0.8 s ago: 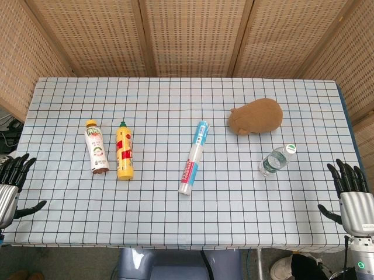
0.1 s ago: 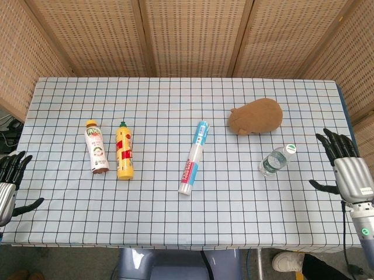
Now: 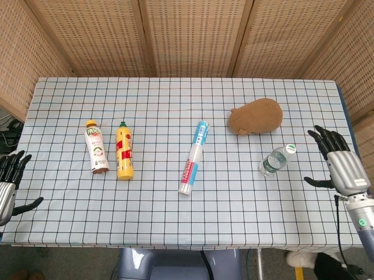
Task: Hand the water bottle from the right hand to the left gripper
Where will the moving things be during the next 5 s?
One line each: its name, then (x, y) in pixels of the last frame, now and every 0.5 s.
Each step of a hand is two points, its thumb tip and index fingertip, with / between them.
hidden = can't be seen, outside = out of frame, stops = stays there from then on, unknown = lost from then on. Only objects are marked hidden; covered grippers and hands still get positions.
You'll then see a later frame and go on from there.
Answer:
clear water bottle with green label: (277, 160) (277, 160) (277, 160) (276, 159) (256, 152) (224, 146) (201, 148) (193, 151) (189, 153) stops
left robot hand: (43, 198)/(32, 155) (42, 197)/(30, 154) (41, 196)/(29, 153) (42, 196)/(30, 153) (68, 188)/(63, 143) (113, 177)/(114, 132) (157, 174)/(158, 129) (186, 175)/(185, 132) (201, 175)/(196, 139) (204, 173)/(199, 147) (203, 171)/(199, 149)
right robot hand: (304, 178)/(308, 131) (288, 169)/(284, 130) (280, 165)/(275, 139) (279, 163)/(275, 145) (258, 157)/(254, 139) (226, 153)/(219, 134) (203, 156)/(195, 137) (195, 158)/(187, 140) (191, 160)/(183, 141) (190, 162)/(182, 141) (197, 163)/(182, 127)

